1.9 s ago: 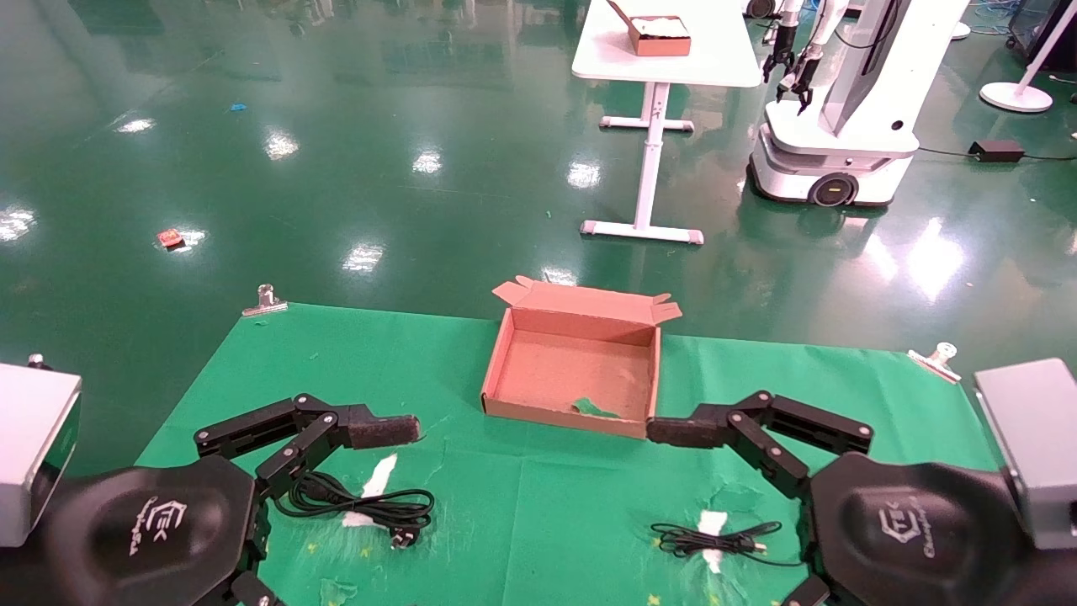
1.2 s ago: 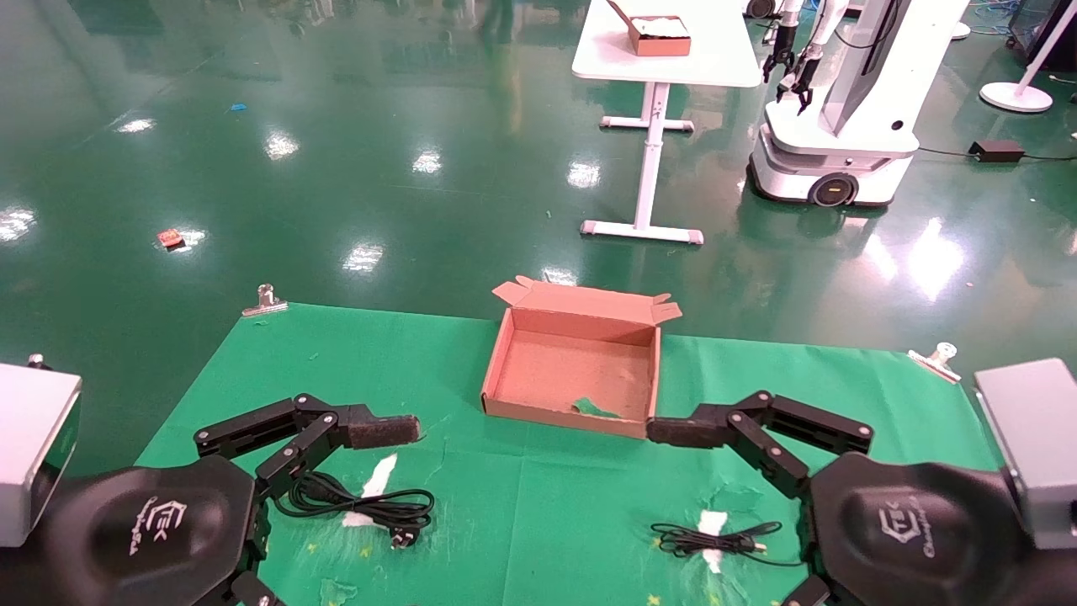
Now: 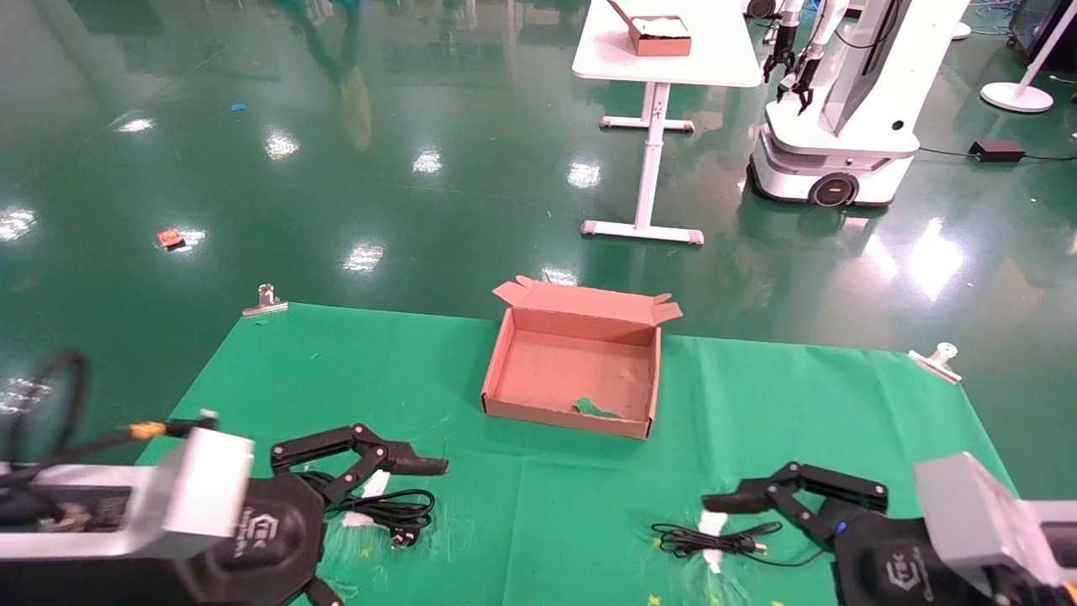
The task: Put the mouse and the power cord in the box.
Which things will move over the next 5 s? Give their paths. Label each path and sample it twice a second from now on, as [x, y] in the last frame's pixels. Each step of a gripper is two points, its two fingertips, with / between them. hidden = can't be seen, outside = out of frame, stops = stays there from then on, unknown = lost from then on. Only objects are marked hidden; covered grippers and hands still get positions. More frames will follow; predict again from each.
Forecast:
black wired mouse: [840, 522] [840, 522] [840, 522] [840, 522] [840, 522] [840, 522] [840, 522] [833, 520] [723, 458] [587, 379] [565, 366]
bundled black power cord: [357, 505] [357, 505] [357, 505] [357, 505] [357, 505] [357, 505] [359, 502] [357, 485] [382, 348] [414, 181] [458, 190]
robot's left gripper: outside/[438, 493] [394, 572]/[413, 491] [365, 533]/[386, 468] [345, 528]/[366, 464] [341, 528]/[363, 466] [348, 521]/[365, 473] [356, 510]/[364, 487] [357, 486]/[358, 477] [389, 300]/[386, 291] [421, 178]/[416, 170] [402, 232]/[399, 223]
robot's right gripper: outside/[716, 498] [776, 581]/[772, 497] [793, 569]/[776, 496] [768, 563]/[752, 493] [763, 565]/[749, 497] [758, 557]/[747, 504] [751, 543]/[746, 518] [753, 511]/[752, 502] [790, 338]/[790, 332] [628, 281]/[630, 275] [612, 336]/[614, 331]

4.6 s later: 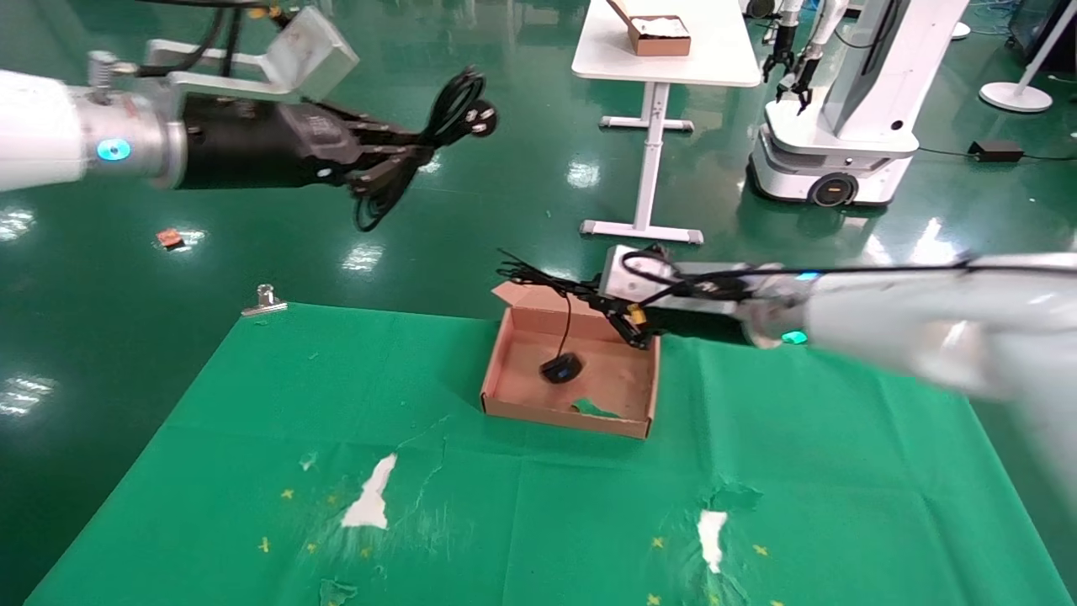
bundled black power cord: [421, 148] [468, 201] [515, 254] [562, 306] [563, 341] [563, 376] [564, 397] stops
robot's left gripper: [417, 180]/[412, 172] [409, 240]/[406, 231] [512, 261]/[510, 252] [561, 308]/[557, 301] [561, 312]/[554, 299] [560, 333]/[540, 301] [535, 360]/[503, 306] [490, 412]/[460, 334] [426, 548]/[416, 418] outside/[400, 466] [404, 604]/[404, 454]
robot's right gripper: [617, 294]/[618, 289] [611, 341]/[613, 336] [667, 325]/[672, 312] [741, 300]/[753, 259] [740, 311]/[760, 247] [718, 316]/[746, 245] [695, 336]/[727, 259] [675, 395]/[703, 304] [657, 536]/[671, 405] [653, 604]/[659, 450] [656, 587]/[664, 439]

